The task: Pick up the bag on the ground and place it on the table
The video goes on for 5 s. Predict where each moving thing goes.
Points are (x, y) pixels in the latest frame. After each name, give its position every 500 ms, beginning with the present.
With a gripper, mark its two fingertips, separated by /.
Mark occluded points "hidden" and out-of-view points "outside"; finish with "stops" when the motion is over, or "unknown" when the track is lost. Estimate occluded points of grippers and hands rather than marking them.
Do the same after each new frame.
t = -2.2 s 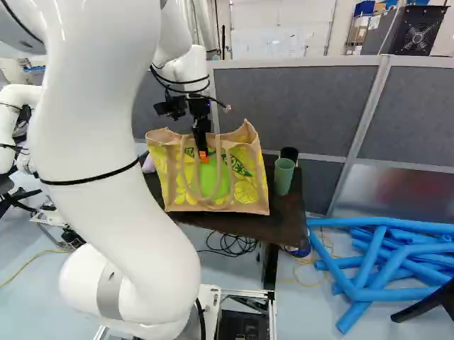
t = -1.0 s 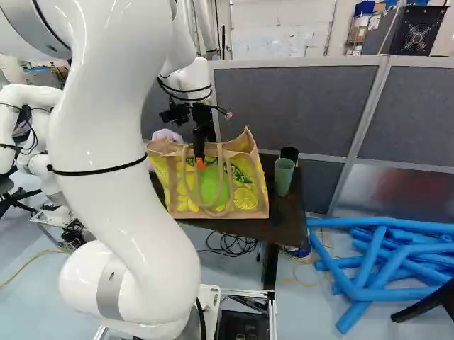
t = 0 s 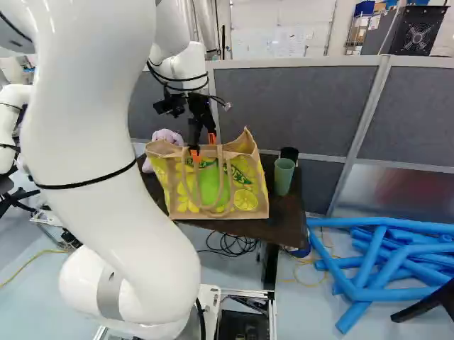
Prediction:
yellow lemon-print tote bag: (211, 178) (211, 178) (211, 178) (211, 178) (213, 175) (214, 171) (217, 163) (220, 156) (223, 150) (224, 146) (225, 145)
black gripper with orange fingertips: (196, 162)/(213, 146) (194, 157)/(211, 140) (191, 147)/(209, 132) (189, 142)/(208, 127) stops

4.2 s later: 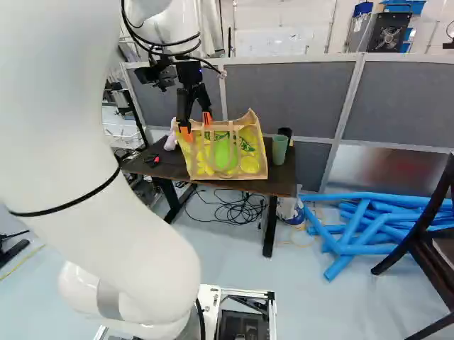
black gripper with orange fingertips: (189, 142)/(208, 127) (189, 142)/(208, 127) (189, 142)/(208, 127) (189, 142)/(208, 127) (190, 146)/(210, 129) (191, 151)/(213, 132) (193, 156)/(218, 135) (195, 161)/(224, 136) (194, 161)/(227, 139) (189, 158)/(229, 144) (184, 157)/(229, 151)

